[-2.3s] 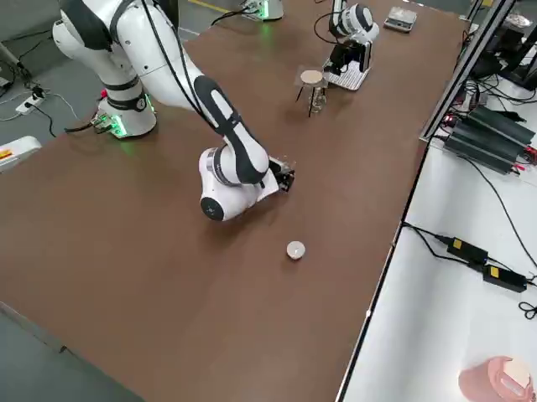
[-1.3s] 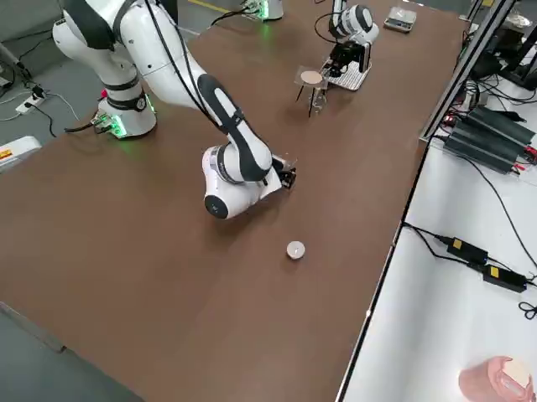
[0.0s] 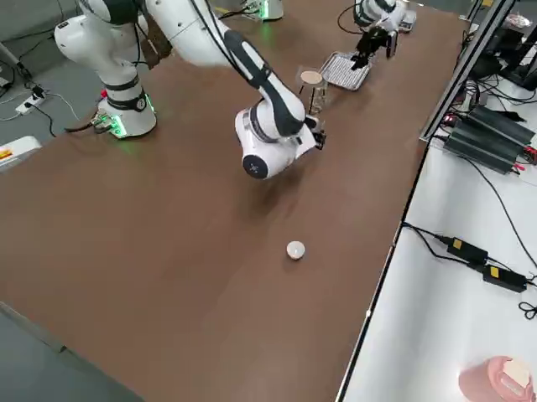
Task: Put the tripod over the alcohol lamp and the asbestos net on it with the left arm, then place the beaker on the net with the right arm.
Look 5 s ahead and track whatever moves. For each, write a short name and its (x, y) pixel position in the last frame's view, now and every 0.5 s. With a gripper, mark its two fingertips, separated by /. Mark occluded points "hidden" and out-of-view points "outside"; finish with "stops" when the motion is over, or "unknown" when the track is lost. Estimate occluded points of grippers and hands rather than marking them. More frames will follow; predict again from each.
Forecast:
clear glass beaker: (318, 129) (325, 107) (332, 85) (329, 72) (324, 63) (321, 56) (320, 54) (320, 56) (321, 58) (320, 60) (320, 63)
left gripper: (326, 135)/(312, 126) (332, 113)/(319, 104) (339, 91)/(326, 82) (336, 80)/(323, 71) (330, 71)/(318, 61) (326, 65)/(315, 55) (325, 64)/(314, 53) (327, 66)/(315, 55) (328, 68)/(315, 57) (327, 70)/(315, 59) (327, 73)/(315, 62)

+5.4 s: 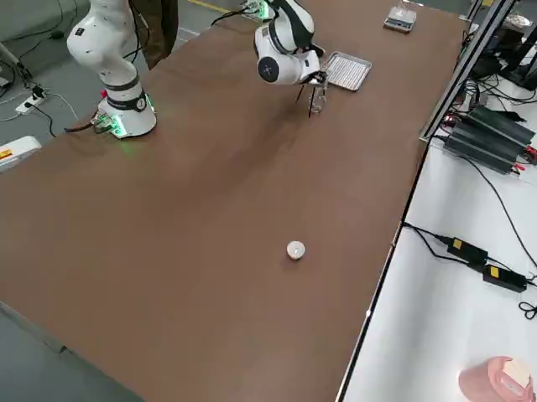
left gripper: (326, 75)/(315, 64) (327, 75)/(315, 64) (327, 75)/(315, 64) (327, 75)/(315, 64) (328, 76)/(314, 64) (328, 78)/(313, 65) (328, 81)/(311, 65) (330, 82)/(312, 66) (338, 86)/(322, 70) (347, 99)/(339, 85) (356, 113)/(356, 101)

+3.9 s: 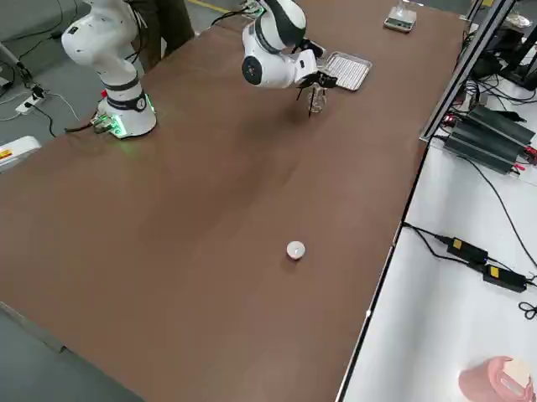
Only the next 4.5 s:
left gripper: (336, 83)/(319, 67) (345, 97)/(336, 82) (354, 110)/(352, 98) (359, 121)/(364, 107) (345, 118)/(357, 94) (331, 106)/(346, 83) (317, 93)/(334, 72) (303, 80)/(321, 62) (297, 72)/(316, 54) (291, 64)/(310, 47)

